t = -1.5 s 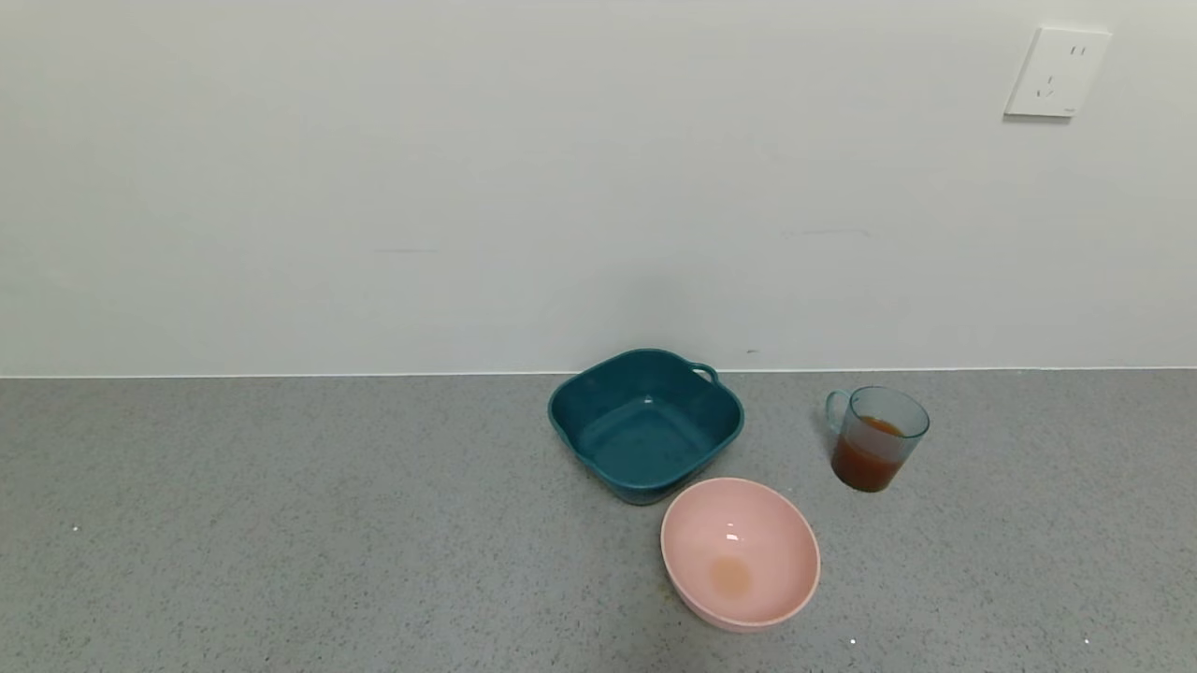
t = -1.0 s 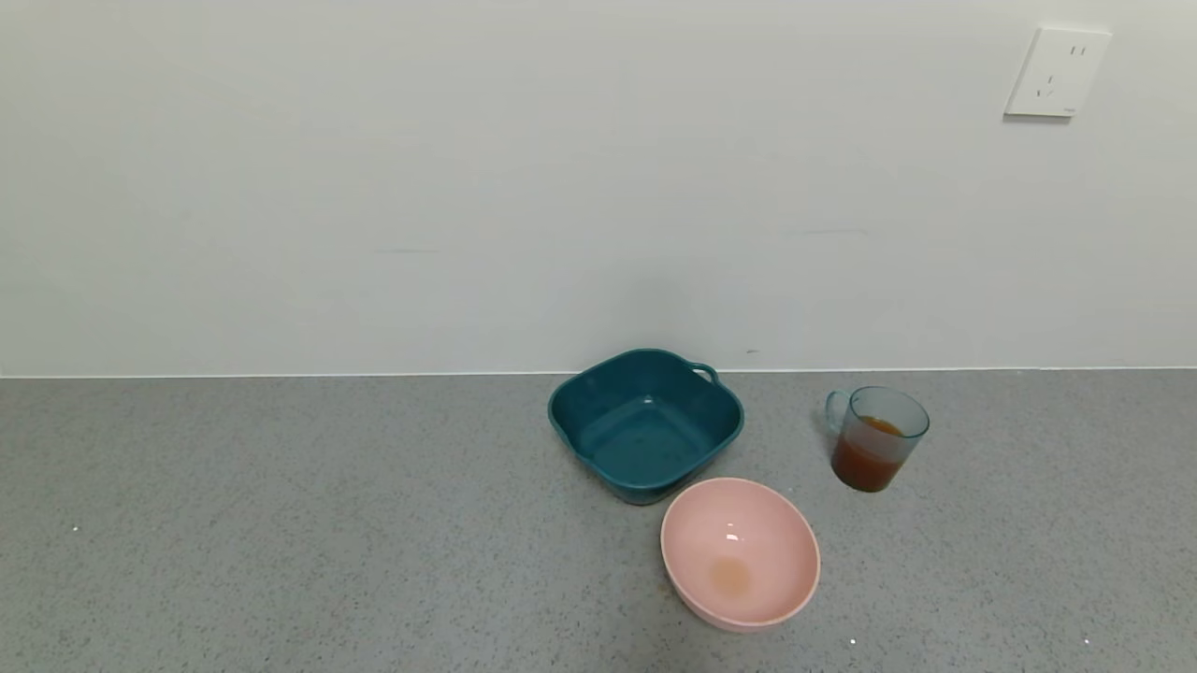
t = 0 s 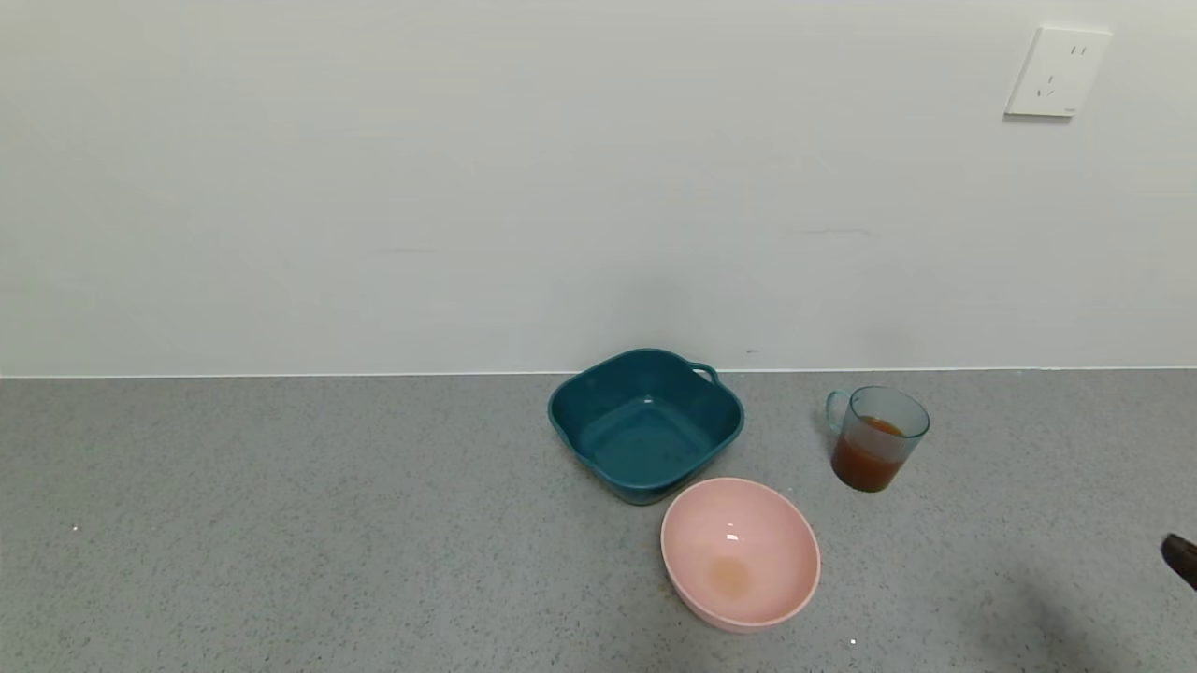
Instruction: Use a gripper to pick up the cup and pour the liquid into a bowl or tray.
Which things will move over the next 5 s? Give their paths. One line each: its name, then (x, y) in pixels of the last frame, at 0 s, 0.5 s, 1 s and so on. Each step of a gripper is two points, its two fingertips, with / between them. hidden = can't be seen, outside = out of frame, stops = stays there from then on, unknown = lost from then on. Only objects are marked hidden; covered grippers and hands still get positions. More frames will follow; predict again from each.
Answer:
robot's right gripper: (1167, 545)/outside (1044, 509)/(1138, 495) (984, 496)/(1067, 484) (928, 500)/(1001, 481) (884, 512)/(948, 492) (868, 489)/(930, 470) (857, 461)/(917, 443) (843, 449)/(902, 431) stops

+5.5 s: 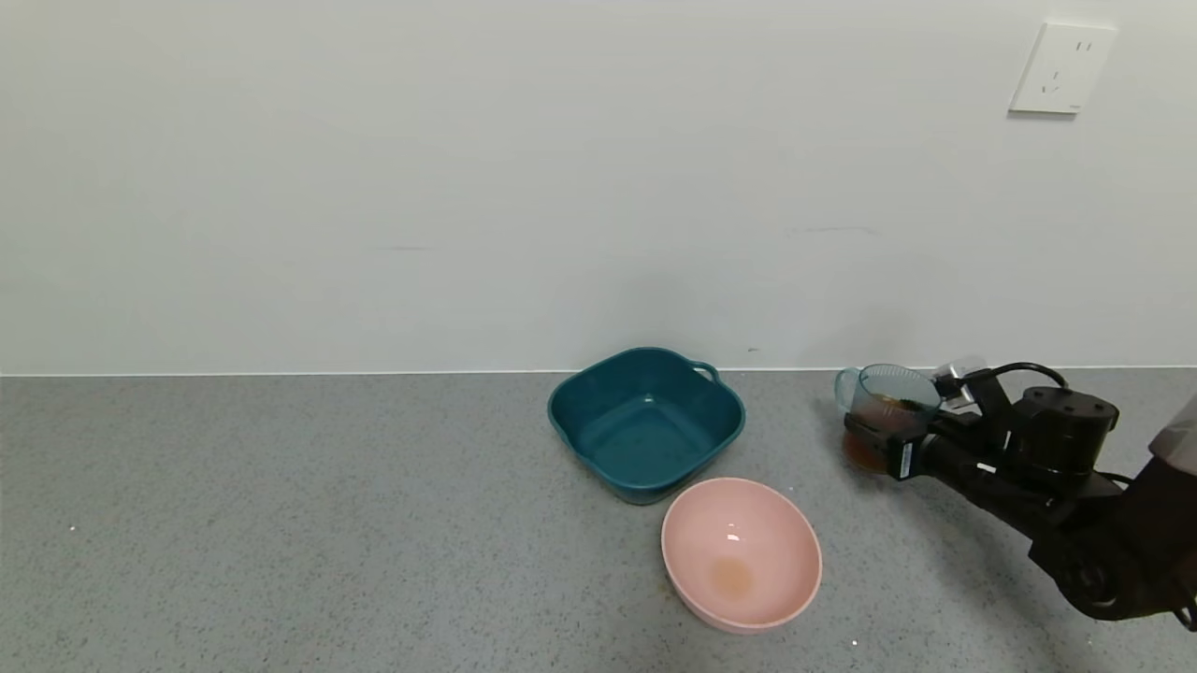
clear blue cup with handle: (886, 417) (876, 379) (851, 345) (816, 323) (785, 322) (762, 322) (748, 326) (734, 330) (729, 333) stops
robot's right gripper: (853, 421)/(902, 408) (851, 377)/(904, 365) (820, 343)/(874, 331) (783, 326)/(838, 310) (752, 330)/(805, 306) (737, 333)/(787, 301) (728, 338)/(775, 302) (709, 344)/(754, 306) (697, 347)/(740, 307) (700, 353)/(738, 309) (709, 355)/(742, 307)

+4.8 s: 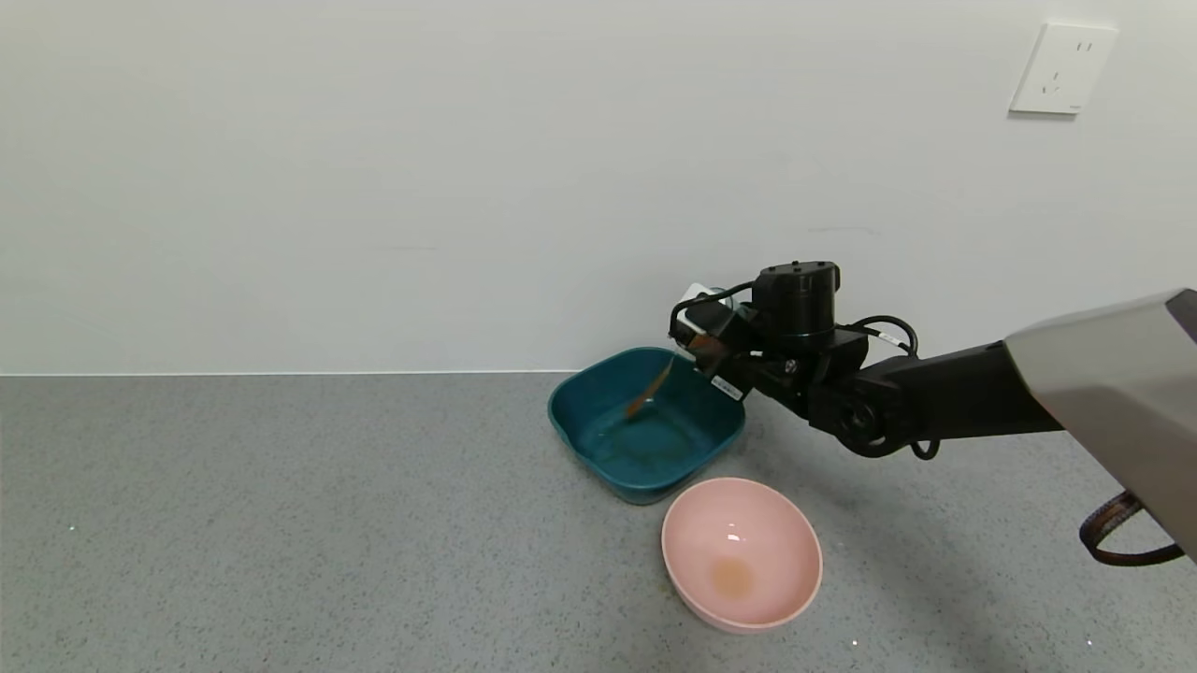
robot's right gripper: (705, 358)/(740, 312) (715, 357)/(745, 307) (723, 360)/(747, 307) (721, 362)/(739, 308) (728, 363)/(741, 307) (735, 360)/(741, 303) (737, 359)/(734, 301) (740, 358)/(729, 302) (742, 356)/(724, 301) (739, 358)/(718, 303) (732, 363)/(722, 306)

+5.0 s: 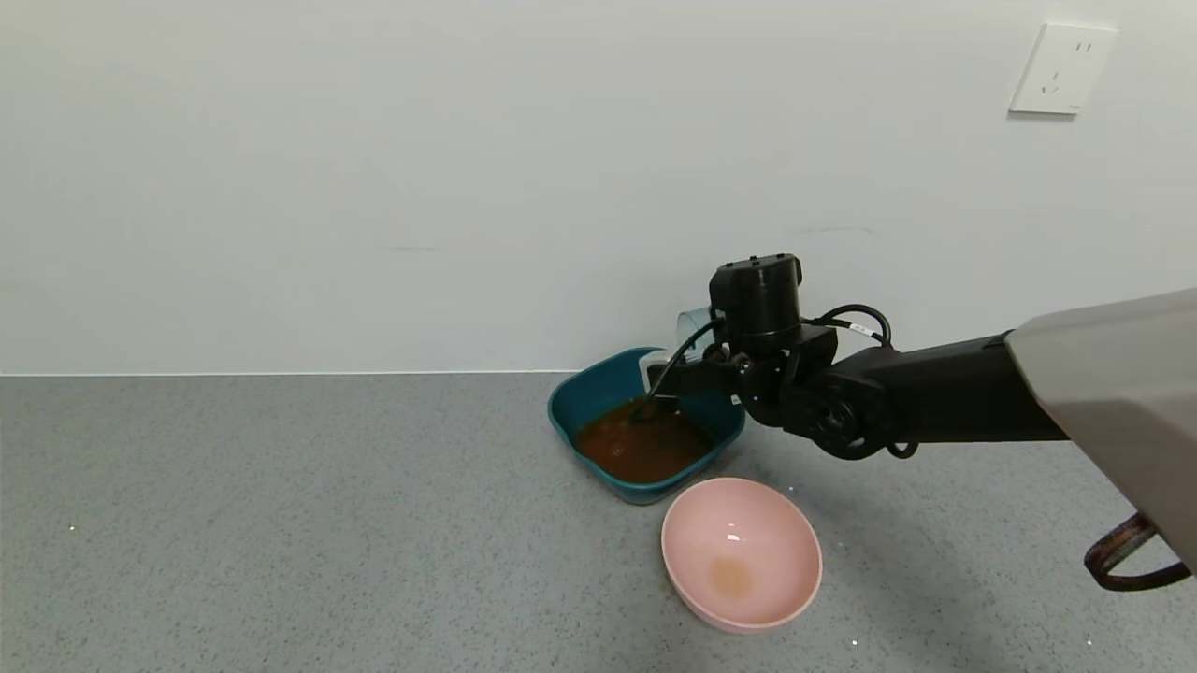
clear blue cup with handle: (720, 344) (752, 339) (815, 333) (853, 335) (873, 342) (885, 348) (860, 370) (841, 389) (834, 397) stops
robot's right gripper: (732, 363)/(722, 306) (736, 372)/(755, 314) (788, 339)/(829, 293) (823, 353)/(879, 331) (847, 359)/(906, 346) (847, 349)/(905, 342) (827, 372)/(882, 366) (809, 391)/(860, 385) (801, 397)/(852, 391) (797, 402)/(849, 396) (793, 403)/(853, 395)

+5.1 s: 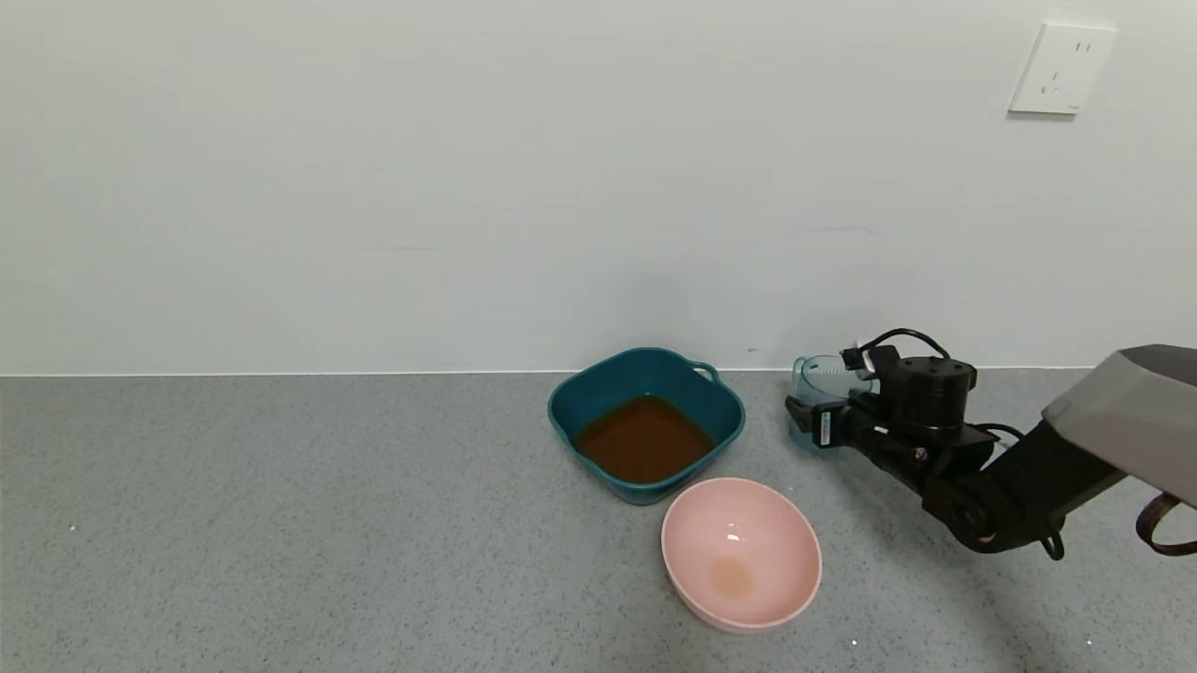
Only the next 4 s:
robot's right gripper: (793, 403)/(853, 395) (800, 411)/(864, 402) (814, 414)/(884, 402) (874, 422)/(958, 405) (990, 456)/(1096, 436) outside outside outside outside

